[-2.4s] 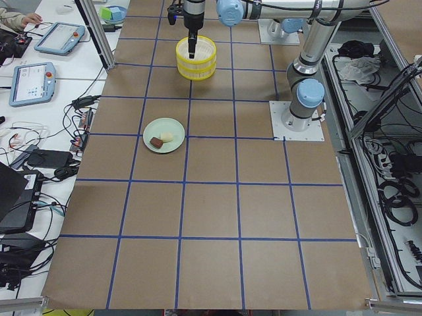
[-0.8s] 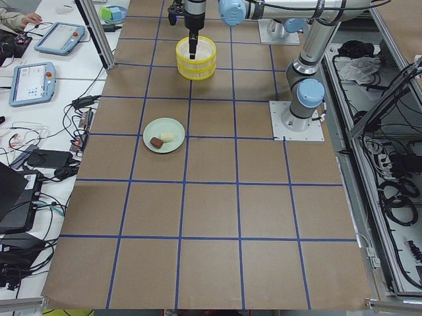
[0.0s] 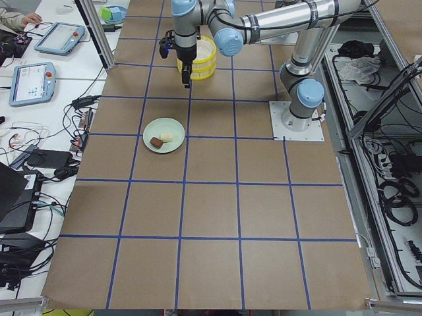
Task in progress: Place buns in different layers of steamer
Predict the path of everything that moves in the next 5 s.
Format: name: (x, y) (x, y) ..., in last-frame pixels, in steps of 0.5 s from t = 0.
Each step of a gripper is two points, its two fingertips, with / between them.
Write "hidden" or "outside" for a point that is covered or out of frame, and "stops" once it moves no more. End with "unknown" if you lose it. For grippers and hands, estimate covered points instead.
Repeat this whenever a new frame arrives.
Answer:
white bun: (167, 137) (167, 137) (167, 137) (167, 137) (167, 137) (167, 137) (167, 136) (167, 130) (166, 113) (164, 97) (167, 81)
yellow steamer layer: (196, 53) (201, 33) (206, 12) (209, 2) stops
robot's left gripper: (188, 88)/(190, 73) (179, 110)/(183, 96) (166, 128)/(173, 116) (162, 138)/(168, 127) (165, 142)/(166, 130) (165, 140)/(164, 125) (166, 141)/(165, 127) (166, 139)/(166, 134) (163, 133)/(163, 131) (160, 104)/(160, 103) (168, 73)/(168, 72)
robot's right gripper: (199, 41)/(199, 39) (202, 28)/(203, 27) (208, 1)/(208, 1) outside stops

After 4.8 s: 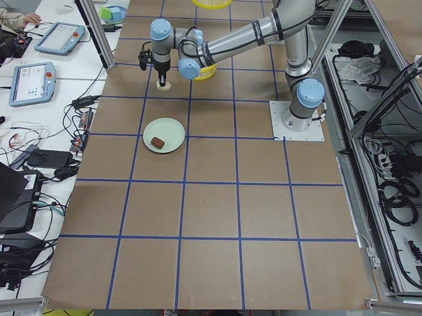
white bun: (164, 86) (175, 73) (187, 60) hidden hidden hidden hidden hidden hidden hidden hidden
yellow steamer layer: (212, 0) (212, 0) (212, 0) (210, 0) (208, 1) (205, 2) (202, 16) (198, 35) (196, 50) stops
robot's left gripper: (164, 82)/(164, 81) (177, 60)/(177, 59) (189, 52)/(189, 50) (193, 56)/(193, 45) (192, 56)/(192, 43) (180, 70)/(180, 57) (167, 97)/(172, 84) (162, 123)/(171, 110) (156, 144)/(168, 132) (152, 146)/(164, 134) (151, 146)/(162, 134)
robot's right gripper: outside outside outside outside outside outside (197, 13)/(197, 12) (196, 34)/(196, 33) (197, 37)/(197, 37) stops

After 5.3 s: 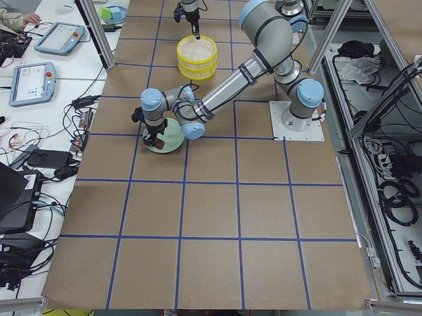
brown bun: (158, 143) (157, 140) (156, 135) (157, 101) (166, 67) (182, 42) (186, 45) (189, 47) stops
robot's left gripper: (152, 146)/(162, 135) (156, 143)/(159, 139) (152, 134)/(154, 132) (152, 101)/(153, 99) (162, 62)/(162, 60) (185, 41)/(185, 39) (193, 42)/(193, 36) (191, 45)/(191, 30) (184, 48)/(184, 33) (184, 50)/(187, 38) (190, 53)/(192, 39)
robot's right gripper: (198, 40)/(198, 39) (199, 41)/(199, 40) (198, 33)/(198, 26) (200, 7)/outside outside stops

